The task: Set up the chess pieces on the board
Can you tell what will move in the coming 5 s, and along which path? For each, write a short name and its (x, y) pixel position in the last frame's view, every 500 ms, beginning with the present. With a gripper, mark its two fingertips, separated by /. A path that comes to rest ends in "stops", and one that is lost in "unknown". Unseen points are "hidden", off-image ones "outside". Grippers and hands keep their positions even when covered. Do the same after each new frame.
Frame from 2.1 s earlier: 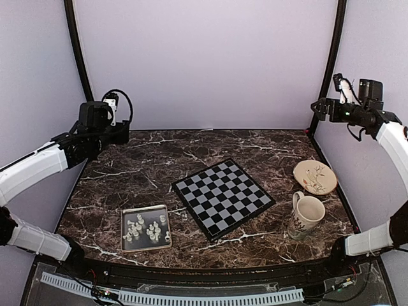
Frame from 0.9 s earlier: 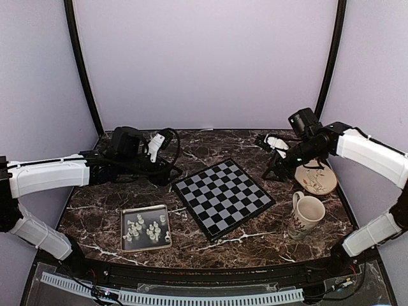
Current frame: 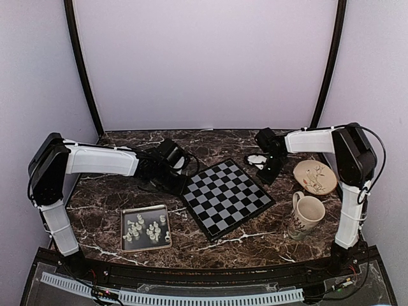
black and grey chessboard: (223, 198) (223, 198) (221, 202) (214, 207) (214, 207) (217, 207) (225, 207) stops
robot's left gripper: (185, 192)/(185, 192) (174, 191)/(174, 191) (178, 191)/(178, 191) (184, 196)/(184, 196) (163, 179)/(163, 179) (170, 187)/(170, 187) (184, 194)/(184, 194) (154, 166)/(176, 175) (122, 179)/(146, 186) (141, 198)/(149, 202) (152, 211)/(158, 215)
robot's right gripper: (263, 182)/(265, 181) (261, 188)/(262, 187) (261, 201)/(261, 200) (259, 211)/(259, 210) (263, 187)/(266, 179) (281, 170)/(287, 165) (280, 167)/(285, 162) (278, 169)/(283, 163) (242, 165)/(246, 152) (242, 187)/(243, 178) (244, 188)/(245, 179)

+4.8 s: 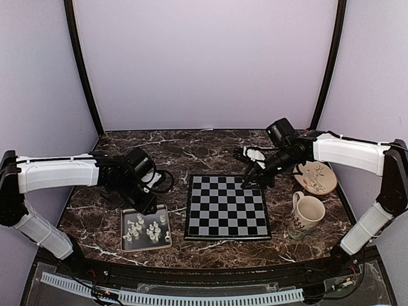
white chess knight: (163, 219) (163, 219) (163, 219) (162, 220) (168, 212) (190, 212) (201, 219) (203, 225) (203, 229) stops
robot's left gripper: (149, 208)/(155, 211) (156, 215)/(161, 219) (163, 216)/(166, 219) (162, 217)/(163, 218) (164, 211)/(166, 212) (189, 206)/(190, 207) (204, 221)/(205, 223) (201, 227)/(201, 229) (203, 228)/(204, 229) stops
robot's right gripper: (242, 188)/(243, 179) (249, 189)/(250, 180) (250, 185)/(252, 177) (250, 186)/(252, 178) (251, 186)/(252, 178) (252, 184)/(253, 177) (253, 182)/(255, 174) stops

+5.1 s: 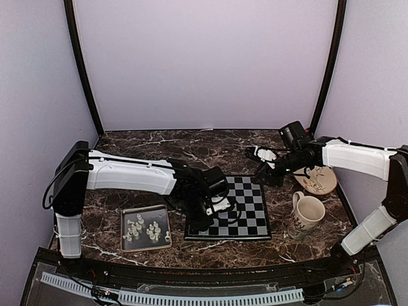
white chess bishop: (157, 229) (157, 229) (157, 229) (157, 229) (157, 229) (157, 229) (158, 229) (164, 220) (190, 195) (194, 197) (198, 199)
robot's left gripper: (203, 225)/(205, 231) (184, 173)/(203, 193) (137, 151)/(162, 162) (134, 168)/(145, 172) (156, 209)/(162, 213) (154, 224)/(159, 228) (157, 227)/(159, 228) (160, 218)/(161, 220) (190, 197)/(191, 199) (193, 200)/(194, 201) (196, 198)/(198, 200)
robot's right gripper: (253, 182)/(255, 174) (255, 172)/(259, 161) (270, 160)/(286, 140) (273, 176)/(287, 158) (272, 183)/(281, 167) (273, 183)/(281, 168) (273, 183)/(281, 169) (270, 171)/(277, 158) (281, 73)/(296, 71) (306, 19)/(321, 30) (298, 44)/(312, 55)

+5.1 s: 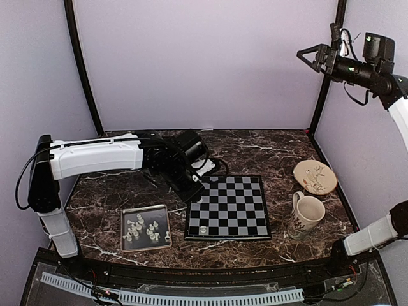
white chess bishop: (199, 200) (206, 211) (214, 224) (213, 229) stops
robot's left gripper: (197, 198)/(199, 200) (209, 211)/(210, 213) (213, 223)/(214, 225) (212, 228)/(213, 230) (212, 229)/(213, 231) (213, 227)/(214, 231) (214, 223)/(217, 231) (195, 184)/(201, 191) (150, 195)/(162, 202) (145, 195)/(157, 202) (139, 204)/(149, 209)
robot's right gripper: (297, 54)/(312, 63) (288, 158)/(299, 151) (284, 165)/(295, 153) (284, 168)/(294, 156) (284, 168)/(294, 155) (284, 169)/(293, 156) (284, 164)/(293, 153) (293, 82)/(307, 87) (303, 36)/(308, 54) (308, 40)/(309, 61) (299, 102)/(309, 109)

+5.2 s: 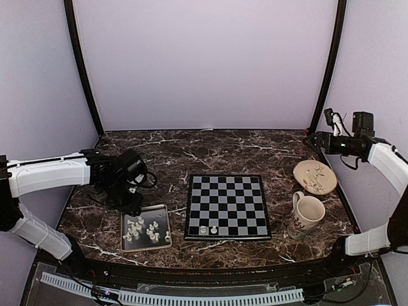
tall white chess queen: (140, 219) (140, 219) (141, 218) (152, 206) (178, 190) (195, 204) (211, 217) (223, 227) stops
robot's left gripper: (129, 209)/(140, 213) (135, 213)/(143, 215) (139, 216)/(142, 217) (145, 207)/(147, 208) (198, 174)/(200, 176) (225, 194)/(226, 197) (223, 217)/(224, 220) (222, 226)/(223, 229) (223, 226)/(224, 229) (224, 225)/(226, 229) (228, 216)/(230, 223)
robot's right gripper: (303, 140)/(316, 141) (299, 151)/(309, 145) (299, 150)/(309, 144) (299, 151)/(308, 144) (298, 155)/(307, 147) (298, 157)/(307, 149) (298, 158)/(307, 150) (298, 159)/(307, 151) stops

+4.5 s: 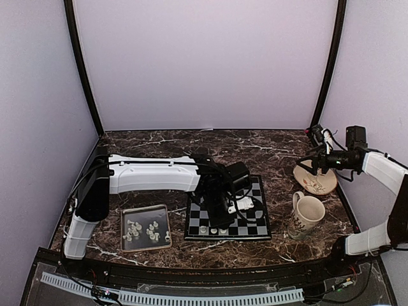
robot's left gripper: (224, 225)/(226, 229) (228, 216)/(230, 223) (180, 184)/(184, 187) (151, 206)/(157, 210) (155, 216)/(161, 220) (152, 221)/(156, 224) (156, 218)/(157, 219) (186, 203)/(187, 205) (195, 216)/(196, 218) stops
robot's right gripper: (297, 162)/(306, 154) (297, 162)/(306, 154) (294, 163)/(303, 155) (292, 164)/(301, 156) (292, 165)/(301, 156) (292, 165)/(301, 156) (292, 166)/(301, 156) (292, 166)/(301, 157) stops

